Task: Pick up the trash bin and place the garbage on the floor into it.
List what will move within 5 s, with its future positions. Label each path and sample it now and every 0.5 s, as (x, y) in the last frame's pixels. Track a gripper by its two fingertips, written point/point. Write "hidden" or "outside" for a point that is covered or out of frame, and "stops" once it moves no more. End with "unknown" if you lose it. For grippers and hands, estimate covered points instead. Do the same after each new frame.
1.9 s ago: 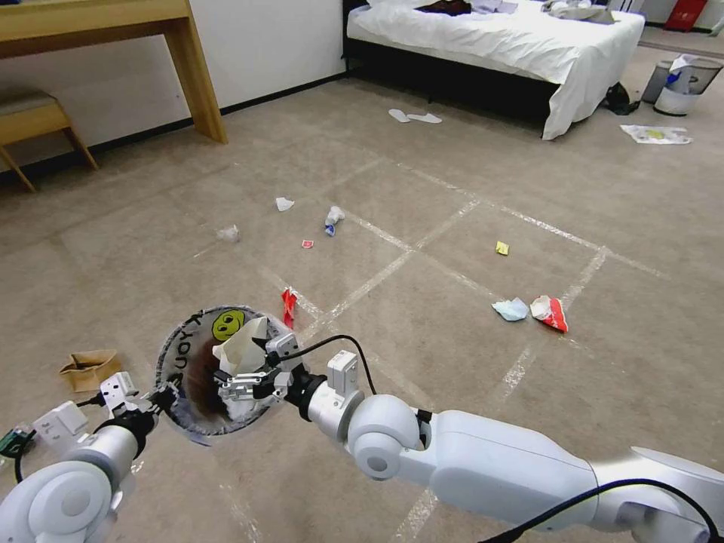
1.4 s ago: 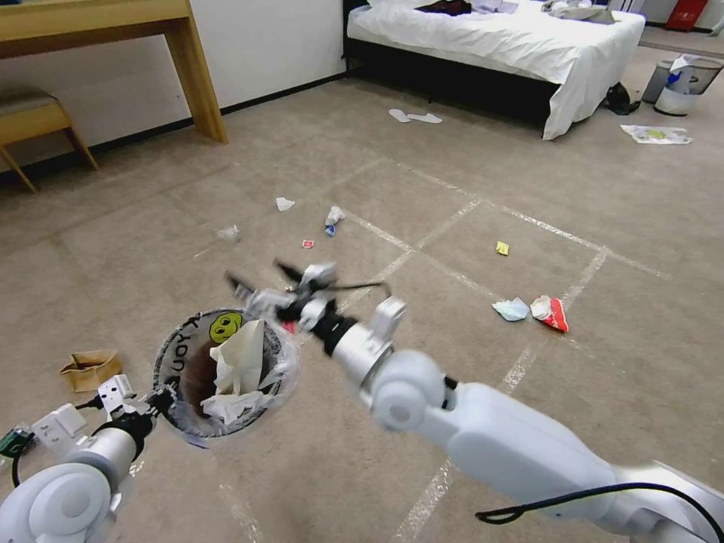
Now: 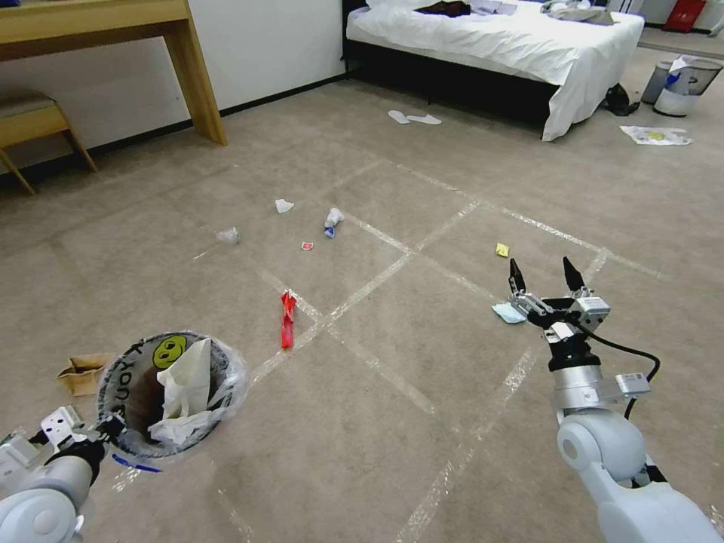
light blue face mask: (510, 311) (524, 344) (542, 385) (542, 385) (542, 385) (542, 385) (544, 388) hidden hidden hidden hidden
robot's right gripper: (567, 262)/(515, 262) (559, 266)/(508, 267) (552, 265)/(501, 266) (547, 268)/(497, 269) (543, 270)/(493, 271) (541, 268)/(492, 270) stops

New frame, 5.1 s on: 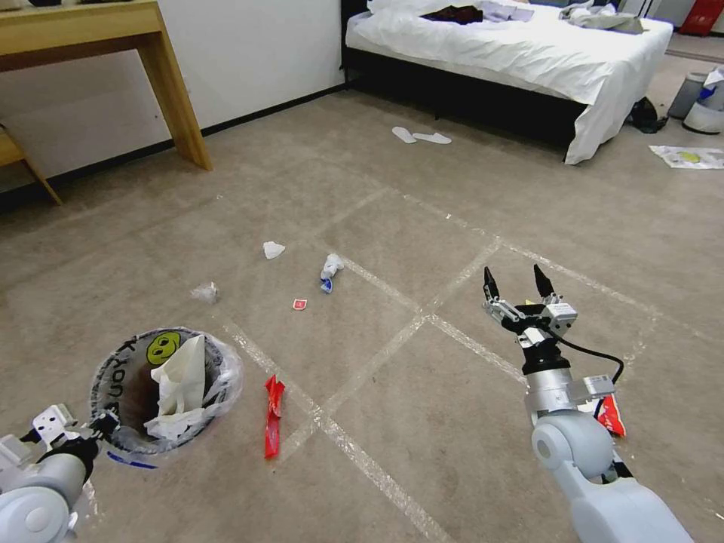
trash bin with smiley plastic liner: (166, 396) (170, 396) (166, 397) (172, 391) (178, 384) (183, 380) (180, 383) (178, 386) stops
light blue face mask: hidden hidden (550, 400) (550, 400) (550, 400) (550, 401) (550, 402) (551, 404) (554, 408) (556, 414) (558, 417)
robot's left gripper: (116, 406)/(117, 405) (120, 405)/(121, 405) (116, 406)/(117, 406) (119, 407)/(119, 407) (123, 404)/(123, 404) (130, 389)/(130, 389) (127, 392)/(127, 392) (127, 396)/(127, 396) stops
robot's right gripper: (538, 268)/(489, 270) (539, 270)/(489, 272) (551, 265)/(500, 266) (574, 261)/(521, 261) (578, 256)/(525, 253) (595, 251)/(541, 245) (579, 252)/(527, 247) (568, 255)/(517, 250) (573, 255)/(523, 249) (577, 256)/(525, 251) (579, 259)/(527, 253)

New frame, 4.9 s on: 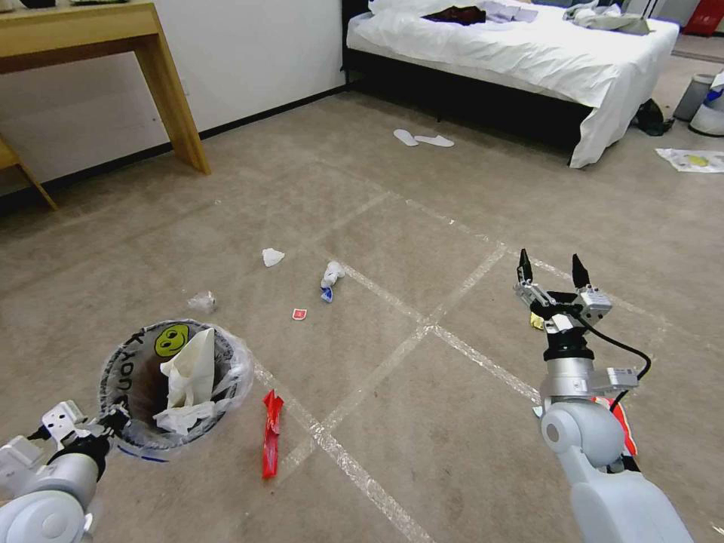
trash bin with smiley plastic liner: (176, 389) (176, 390) (177, 392) (173, 393) (168, 392) (164, 391) (169, 391) (164, 393) (170, 394) (178, 397) (194, 386)
light blue face mask: (558, 417) hidden (563, 431) (563, 431) (563, 431) (563, 431) (563, 431) (565, 432) (543, 365) (506, 281) (351, 241)
robot's left gripper: (125, 399)/(125, 399) (123, 399)/(124, 399) (126, 402)/(126, 402) (121, 403)/(122, 402) (117, 402)/(118, 402) (112, 402)/(113, 402) (117, 402)/(117, 402) (112, 405)/(113, 404) (117, 406)/(117, 405) (126, 406)/(126, 405) (144, 395)/(145, 394)
robot's right gripper: (577, 258)/(526, 252) (585, 269)/(533, 261) (612, 411)/(566, 386) (603, 460)/(559, 441) (588, 443)/(545, 428) (588, 438)/(547, 426) (582, 449)/(550, 439) (560, 447)/(551, 445) (557, 444)/(557, 444) (514, 307)/(513, 307) (334, 267)/(334, 267)

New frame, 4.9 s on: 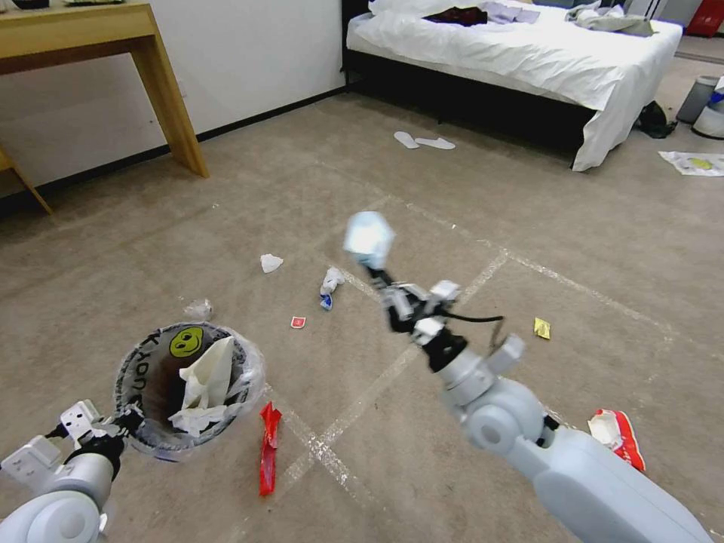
trash bin with smiley plastic liner: (189, 389) (213, 374) (212, 370) (213, 368) (215, 368) (216, 368) (218, 369) (219, 371) (217, 371) (217, 373) (215, 377)
light blue face mask: (369, 239) (279, 252) (224, 340) (201, 377) (202, 370) (207, 361) (208, 362) (207, 376) (207, 399) stops
robot's left gripper: (140, 397)/(140, 397) (164, 379)/(164, 379) (164, 374)/(164, 374) (163, 371)/(163, 371) (166, 370)/(166, 370) (168, 372)/(168, 372) (168, 373)/(169, 373) (169, 374)/(170, 374) (168, 375)/(168, 375) stops
robot's right gripper: (355, 265)/(355, 266) (279, 289)/(279, 289) (222, 370)/(222, 370) (211, 395)/(211, 396) (211, 381)/(211, 381) (220, 367)/(220, 367) (229, 360)/(211, 369) (241, 356)/(195, 382) (239, 360)/(188, 390) (229, 346)/(174, 374) (222, 302)/(163, 326)

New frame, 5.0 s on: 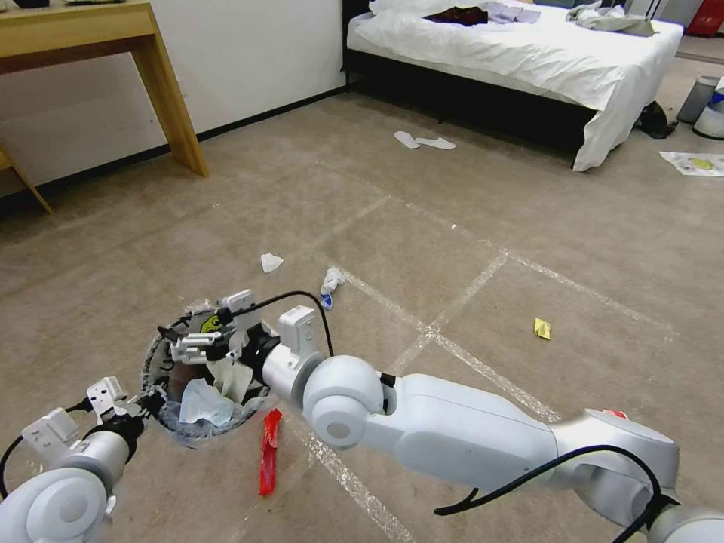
trash bin with smiley plastic liner: (215, 377) (211, 380) (198, 384) (185, 386) (180, 383) (178, 380) stops
light blue face mask: (207, 404) (201, 408) (188, 411) (177, 413) (174, 411) stops
robot's left gripper: (166, 380)/(167, 379) (163, 384)/(163, 384) (146, 389)/(146, 389) (132, 393)/(132, 392) (130, 394)/(131, 394) (125, 388)/(125, 388) stops
robot's right gripper: (222, 302)/(163, 326) (243, 237)/(184, 247) (400, 155)/(354, 156) (604, 162)/(540, 166) (649, 234)/(580, 233) (675, 244)/(601, 239) (656, 247)/(584, 242) (642, 248)/(573, 244) (630, 248)/(562, 245) stops

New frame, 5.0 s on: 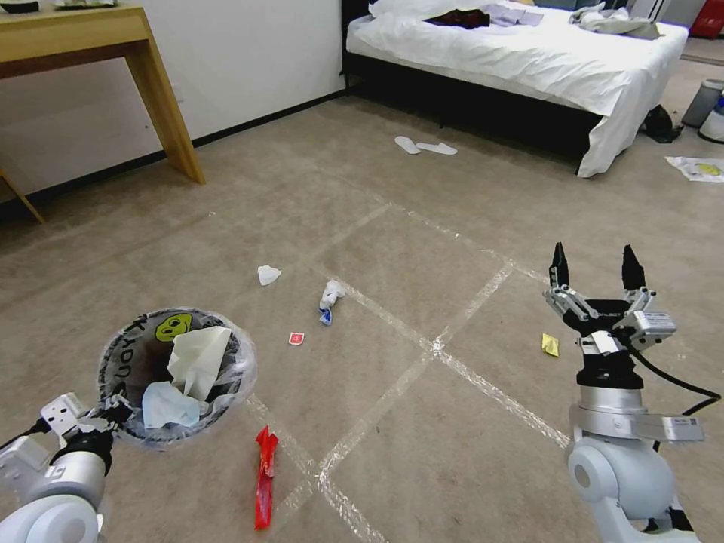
robot's right gripper: (630, 250)/(562, 247) (618, 252)/(551, 250) (599, 255)/(534, 254) (587, 258)/(525, 257) (583, 259)/(523, 258) (582, 262)/(522, 261) (576, 263)/(515, 264) (564, 268)/(505, 269) (560, 269)/(501, 270) stops

